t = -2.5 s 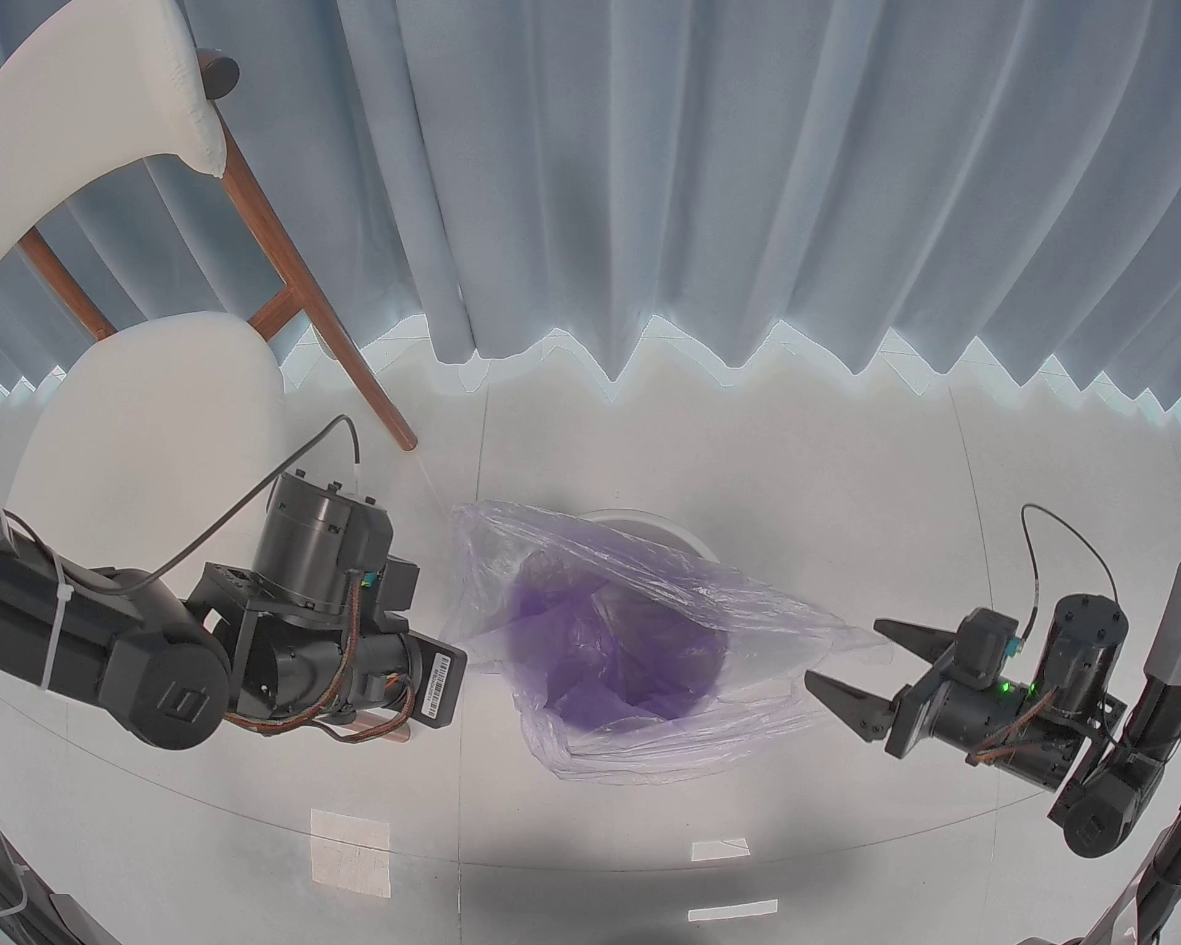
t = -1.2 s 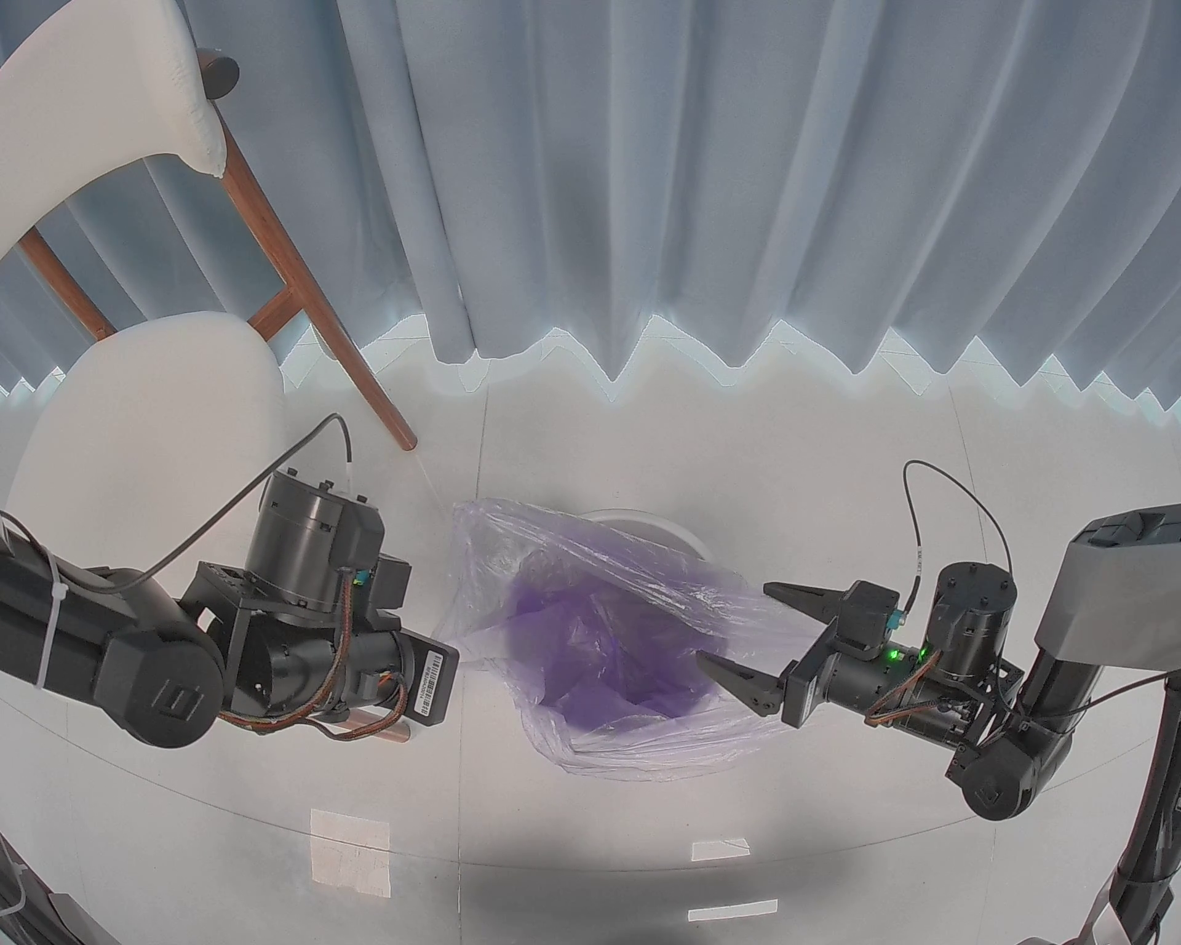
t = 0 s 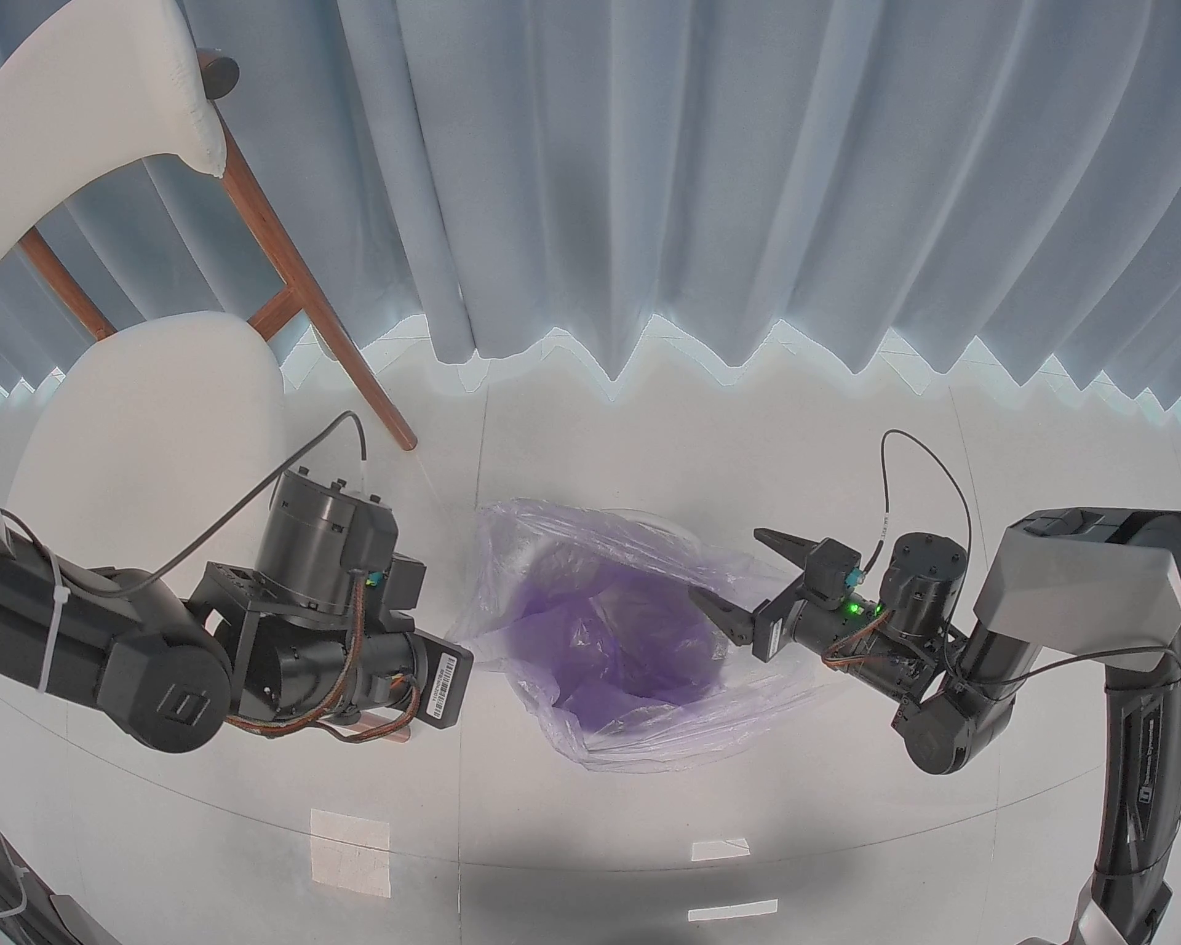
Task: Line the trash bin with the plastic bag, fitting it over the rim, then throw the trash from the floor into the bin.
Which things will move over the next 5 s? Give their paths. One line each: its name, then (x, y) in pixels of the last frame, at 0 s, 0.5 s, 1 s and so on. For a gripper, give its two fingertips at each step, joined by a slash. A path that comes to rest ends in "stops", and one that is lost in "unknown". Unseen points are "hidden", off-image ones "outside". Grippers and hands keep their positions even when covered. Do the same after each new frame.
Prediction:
purple plastic bag: (624, 635) (627, 621) (630, 618) (632, 621) (635, 625) (637, 630) (635, 635) (635, 637) (639, 634) (651, 638) (651, 640)
crumpled white trash: (784, 646) (784, 646) (784, 666) (784, 682) stops
robot's left gripper: (451, 651)/(456, 653) (448, 628)/(453, 630) (444, 594)/(449, 596) (433, 587)/(438, 589) (441, 578)/(446, 579) (423, 594)/(428, 595) (428, 607)/(432, 608) (419, 617)/(423, 618) (437, 625)/(441, 626) (418, 603)/(464, 608) (363, 544)/(466, 548)
robot's right gripper: (696, 590)/(759, 540) (729, 536)/(734, 534) (731, 538)/(735, 536) (729, 551)/(733, 550) (726, 513)/(730, 512) (734, 526)/(737, 526) (725, 529)/(729, 528) (714, 545)/(719, 545) (712, 518)/(778, 513) (770, 525)/(839, 522) (790, 530)/(861, 526)

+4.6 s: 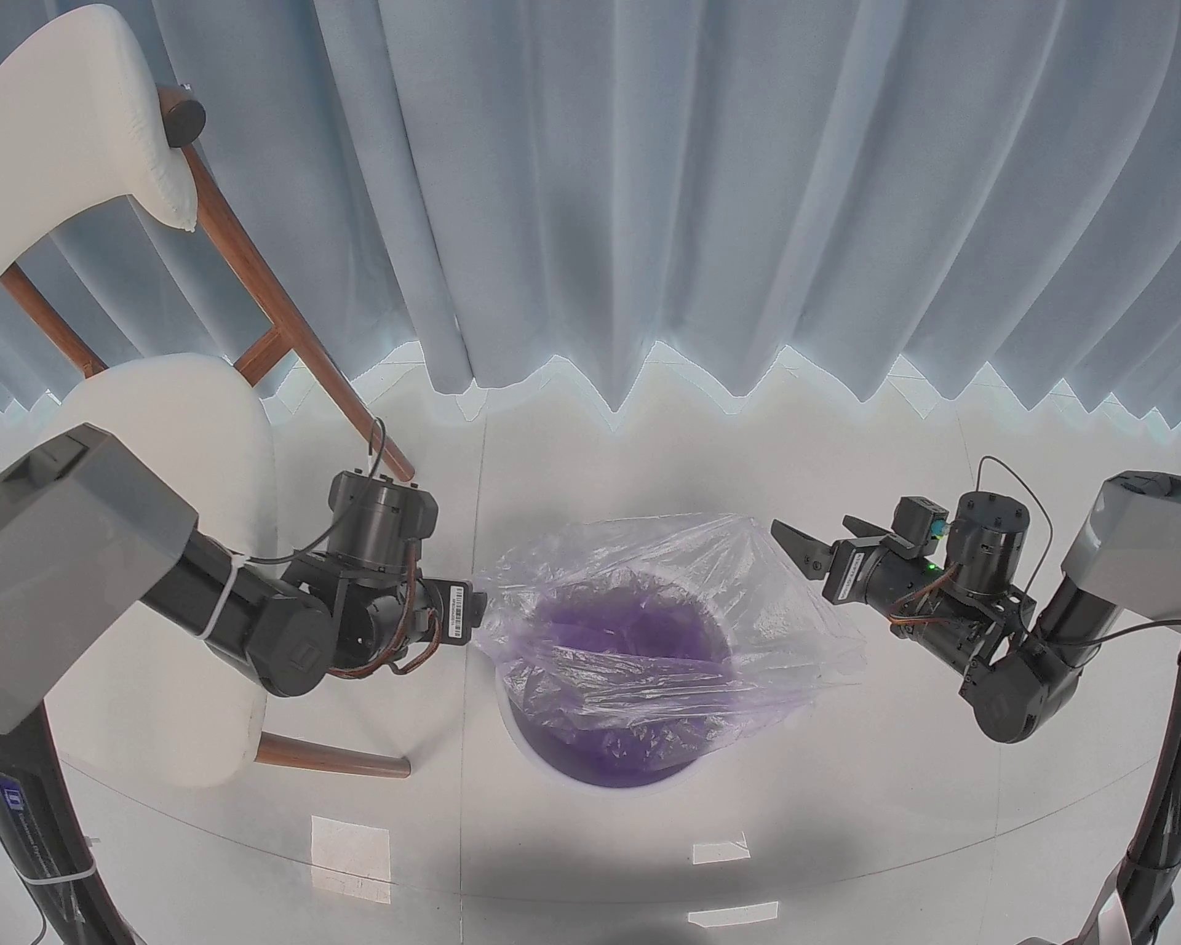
robot's left gripper: (399, 591)/(479, 599) (360, 551)/(466, 551) (422, 604)/(475, 485) (488, 645)/(525, 506) (554, 727)/(648, 645) (566, 691)/(645, 615) (558, 716)/(629, 654) (544, 744)/(548, 741) (527, 807)/(532, 805) (534, 809)/(540, 807) (544, 821)/(549, 820)
robot's right gripper: (778, 530)/(848, 527) (791, 534)/(862, 529) (792, 554)/(865, 547) (792, 583)/(866, 572) (796, 587)/(871, 576) (791, 598)/(866, 585) (785, 613)/(862, 598) (782, 620)/(858, 603) (754, 656)/(830, 640) (746, 693)/(821, 687) (701, 687)/(776, 693)

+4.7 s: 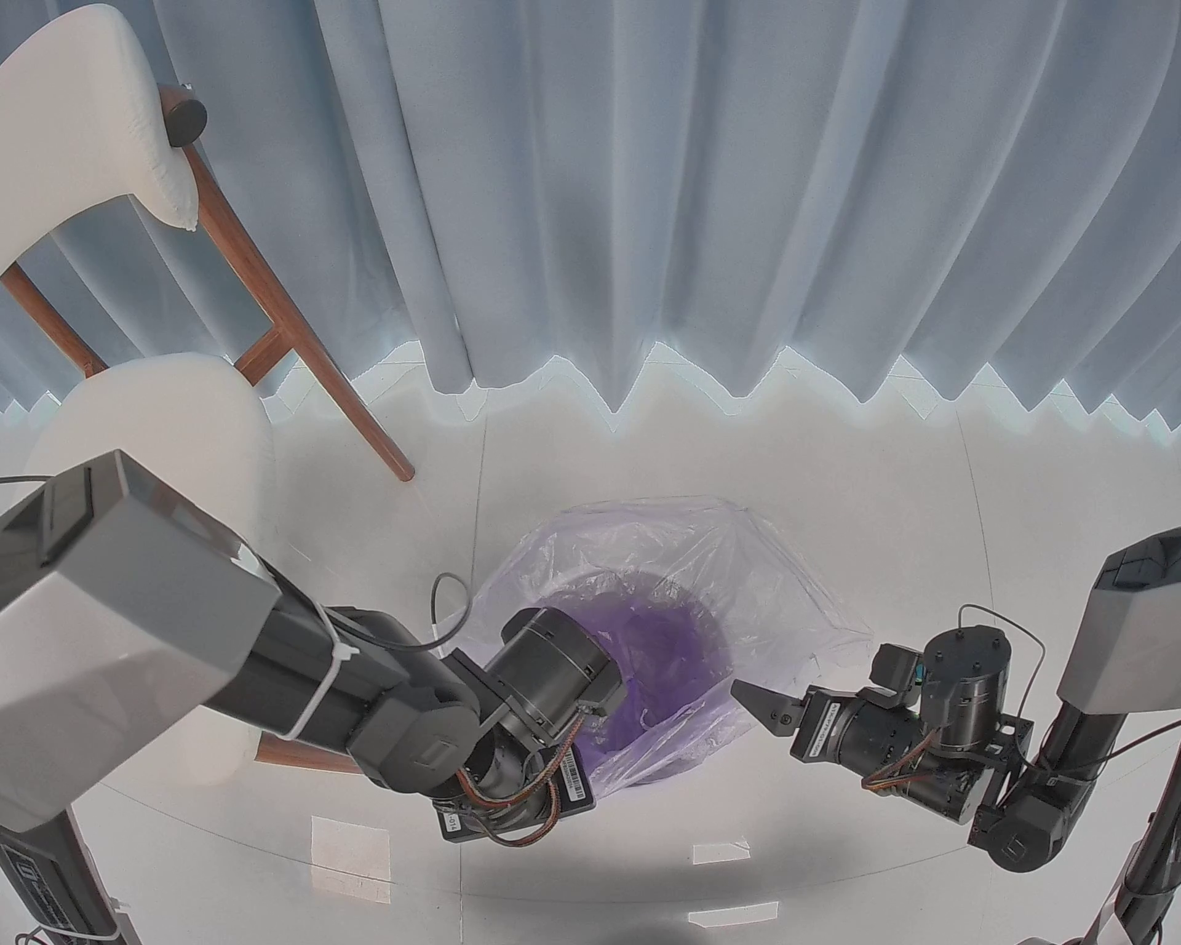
purple plastic bag: (646, 642) (648, 644) (639, 666) (639, 682) (642, 698) (640, 694) (635, 692) (631, 691) (628, 690) (620, 692) (616, 696)
robot's left gripper: (538, 812)/(543, 811) (542, 821)/(548, 820) (514, 836)/(519, 836) (503, 833)/(508, 832) (500, 804)/(505, 803) (502, 791)/(507, 790) (481, 790)/(532, 781) (431, 824)/(538, 814) (519, 765)/(640, 772) (537, 775)/(635, 807) (435, 690)/(540, 742)
robot's right gripper: (740, 690)/(813, 695) (707, 695)/(755, 699) (765, 752)/(769, 752) (764, 781)/(769, 780) (783, 755)/(787, 755) (760, 743)/(801, 741) (755, 775)/(833, 762) (775, 763)/(854, 748) (767, 761)/(837, 725) (777, 738)/(846, 700) (778, 683)/(853, 652)

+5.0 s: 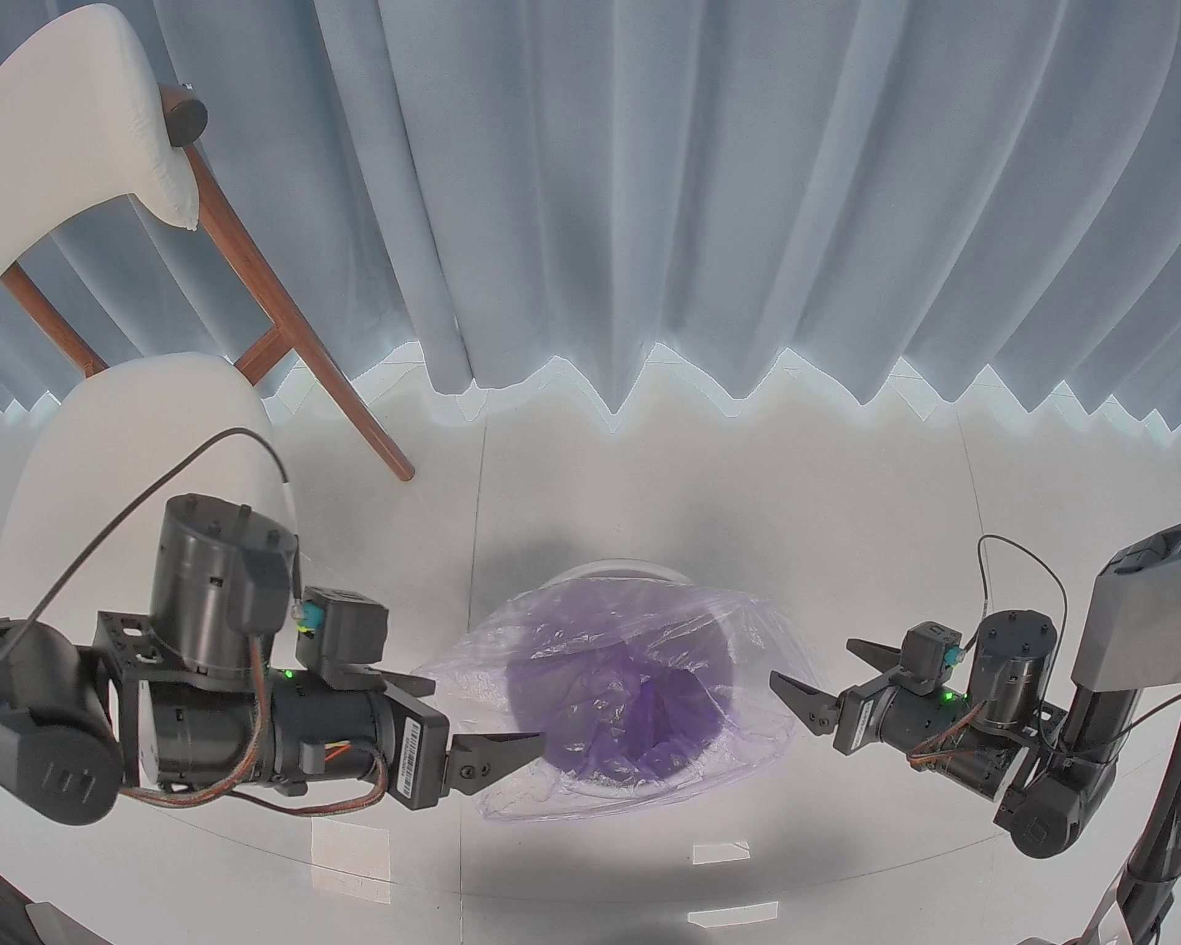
purple plastic bag: (616, 696) (616, 696) (616, 696) (616, 696) (613, 690) (613, 680) (615, 673) (616, 667) (617, 664) (618, 672) (619, 679)
robot's left gripper: (435, 690)/(540, 742) (437, 633)/(534, 690) (446, 618)/(526, 693) (459, 596)/(536, 662) (502, 603)/(507, 607) (509, 574)/(513, 577) (499, 559)/(503, 561) (503, 557)/(507, 558) (509, 554)/(513, 555) (498, 571)/(502, 572) (499, 596)/(503, 596)
robot's right gripper: (778, 683)/(853, 652) (772, 672)/(847, 643) (765, 654)/(841, 628) (761, 655)/(837, 630) (752, 651)/(829, 626) (734, 600)/(809, 581) (759, 576)/(763, 575) (739, 564)/(743, 564) (733, 542)/(737, 542) (745, 548)/(749, 548) (742, 569)/(747, 569)

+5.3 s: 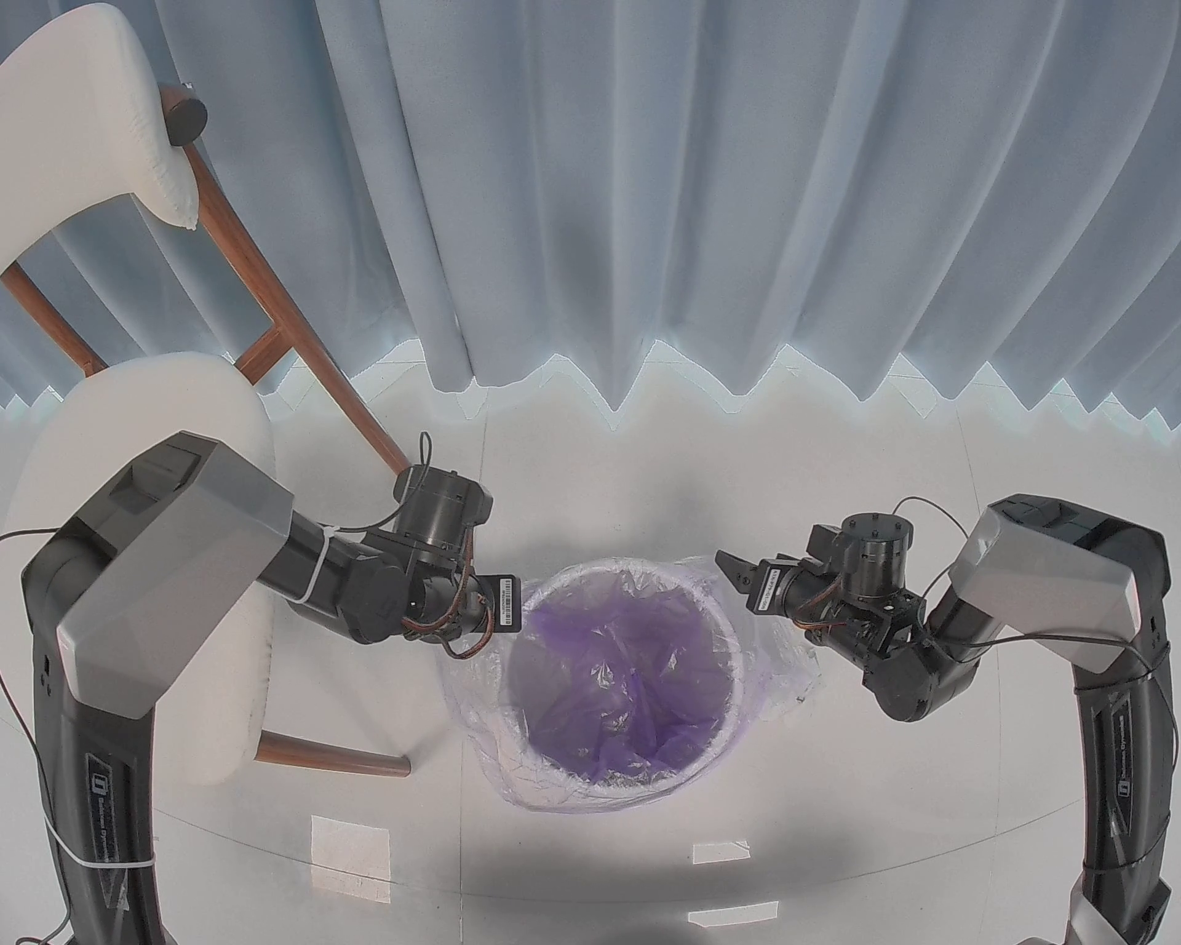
purple plastic bag: (620, 681) (620, 681) (620, 681) (620, 681) (620, 681) (620, 681) (620, 681) (616, 640) (614, 629) stops
crumpled white trash: (784, 687) (784, 687) (784, 687) (784, 687) (784, 687) (784, 687) (784, 687) (782, 653) (780, 644) (793, 643) (858, 604)
robot's left gripper: (494, 608)/(499, 608) (458, 600)/(502, 598) (391, 579)/(483, 573) (386, 693)/(482, 695) (377, 726)/(476, 733) (349, 702)/(451, 711) (279, 654)/(376, 656) (276, 645)/(374, 649) (288, 629)/(387, 635) (293, 652)/(393, 663) (261, 652)/(357, 660)
robot's right gripper: (723, 559)/(780, 564) (755, 573)/(823, 578) (768, 579)/(837, 584) (782, 604)/(851, 607) (813, 628)/(880, 633) (829, 648)/(893, 654) (800, 667)/(864, 665) (784, 662)/(847, 659) (763, 632)/(825, 630) (797, 634)/(802, 633) (887, 608)/(892, 609)

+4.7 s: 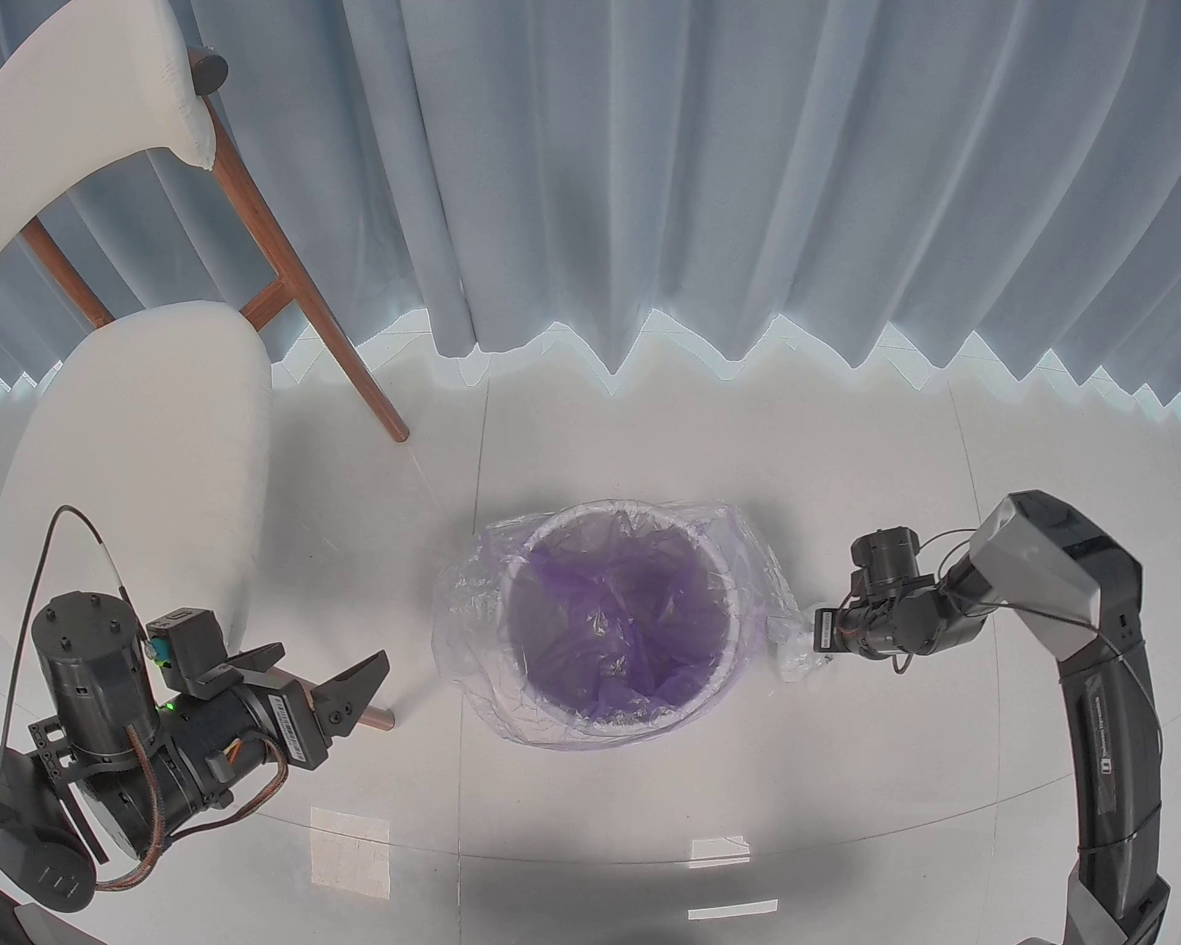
crumpled white trash: (803, 644) (895, 578) (847, 552) (688, 526) (658, 552) (644, 570) (630, 594) stops
robot's left gripper: (283, 650)/(382, 661) (243, 649)/(336, 655) (181, 642)/(264, 637) (138, 637)/(215, 623) (124, 651)/(200, 637) (121, 652)/(198, 640) (122, 665)/(200, 654) (109, 664)/(185, 653) (53, 681)/(126, 678) (37, 744)/(112, 765) (63, 796)/(150, 844)
robot's right gripper: (825, 635)/(831, 635) (922, 571)/(928, 573) (877, 548)/(883, 547) (719, 523)/(726, 520) (685, 554)/(693, 552) (670, 563)/(677, 561) (637, 568)/(717, 539) (747, 508)/(831, 487) (1014, 494)/(1081, 485) (1115, 676)/(1172, 647) (1118, 780)/(1177, 747)

